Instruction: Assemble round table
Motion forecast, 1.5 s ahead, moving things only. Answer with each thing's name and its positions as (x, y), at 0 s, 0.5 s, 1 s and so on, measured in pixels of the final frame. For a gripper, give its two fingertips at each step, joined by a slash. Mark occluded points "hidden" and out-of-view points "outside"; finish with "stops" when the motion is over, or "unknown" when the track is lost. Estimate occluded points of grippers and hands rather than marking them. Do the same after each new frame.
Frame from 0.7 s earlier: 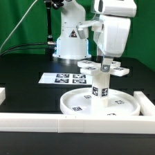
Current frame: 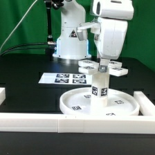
gripper: (103, 70)/(100, 66) (98, 70)/(102, 66) (94, 68)/(107, 66) (91, 66)/(112, 64)

